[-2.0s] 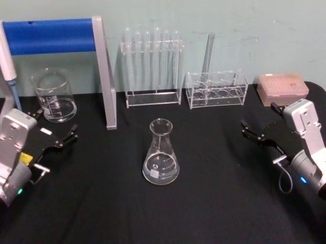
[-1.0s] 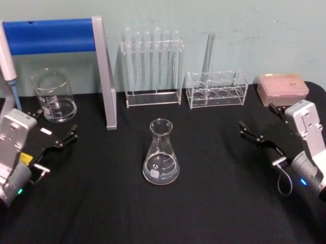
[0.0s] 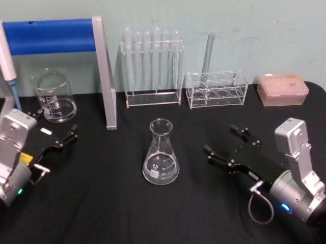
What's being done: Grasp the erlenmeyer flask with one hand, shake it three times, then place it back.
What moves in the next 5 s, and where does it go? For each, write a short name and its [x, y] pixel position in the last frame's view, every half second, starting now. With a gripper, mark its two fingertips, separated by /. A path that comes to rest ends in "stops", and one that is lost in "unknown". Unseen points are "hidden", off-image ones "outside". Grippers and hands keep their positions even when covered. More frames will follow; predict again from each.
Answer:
robot's right gripper: [207, 147]/[232, 128] [185, 150]/[209, 129] [171, 151]/[194, 130] [162, 151]/[184, 129] [154, 145]/[176, 123] [149, 139]/[171, 118] [146, 137]/[168, 117] [145, 140]/[167, 119] [145, 141]/[167, 120] [147, 138]/[164, 122] [151, 134]/[161, 125]

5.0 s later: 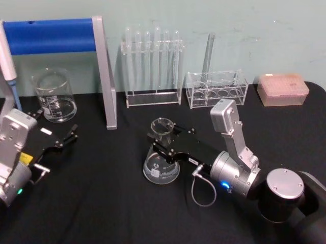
glass erlenmeyer flask: [161, 153] [165, 143] [169, 133] [172, 124] [170, 126] [153, 140] [131, 156] [124, 163] [140, 146] [167, 124] [196, 109]
robot's right gripper: [151, 134]/[161, 125] [152, 131]/[162, 122] [159, 109]/[170, 100] [163, 101]/[175, 92] [162, 103]/[174, 93] [142, 116]/[153, 105] [116, 137]/[126, 124] [106, 147]/[117, 132] [128, 124]/[139, 112] [157, 101]/[169, 92] [191, 85]/[204, 77]

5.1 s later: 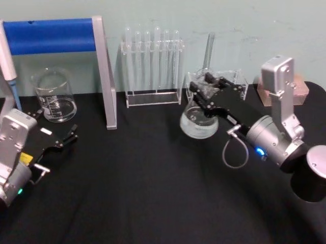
glass erlenmeyer flask: [202, 107] [221, 103] [192, 115] [165, 131] [141, 151] [154, 139] [192, 115] [201, 110] [188, 117] [175, 123] [148, 139]
robot's right gripper: [196, 83]/[209, 76] [215, 80]/[228, 73] [189, 89]/[201, 81] [148, 112]/[159, 101] [123, 135]/[134, 121] [137, 121]/[149, 109] [185, 89]/[198, 81] [223, 78]/[237, 71] [211, 81]/[224, 75] [164, 101]/[176, 92] [135, 119]/[147, 108]

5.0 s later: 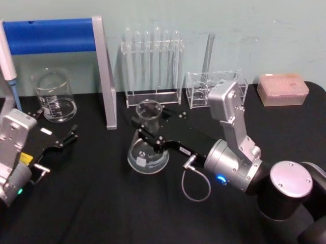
glass erlenmeyer flask: [148, 139] [148, 140] [180, 125] [211, 110] [227, 104] [210, 109] [194, 114] [184, 119] [182, 130] [180, 139] [181, 144]
robot's right gripper: [135, 119]/[147, 108] [135, 119]/[146, 108] [171, 96]/[183, 87] [209, 83]/[222, 76] [222, 81]/[236, 75] [202, 87]/[215, 80] [180, 94]/[192, 86] [175, 97]/[187, 89] [171, 110]/[183, 101] [171, 118]/[183, 110] [172, 124]/[183, 116]

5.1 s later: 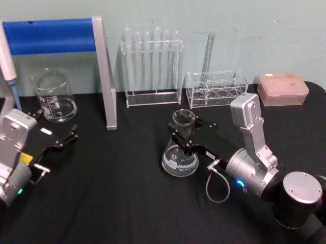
robot's right gripper: [172, 124]/[183, 116] [171, 129]/[182, 121] [170, 131]/[181, 123] [170, 131]/[181, 123] [165, 135]/[186, 120] [164, 136]/[188, 119] [174, 148]/[197, 128] [194, 158]/[216, 136] [219, 134]/[245, 117] [236, 106]/[266, 94] [231, 111]/[260, 97]

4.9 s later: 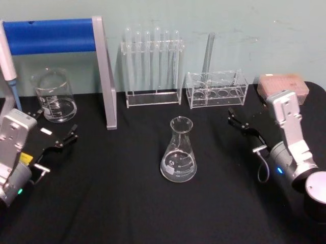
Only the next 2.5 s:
robot's right gripper: [232, 110]/[262, 96] [228, 115]/[256, 100] stops

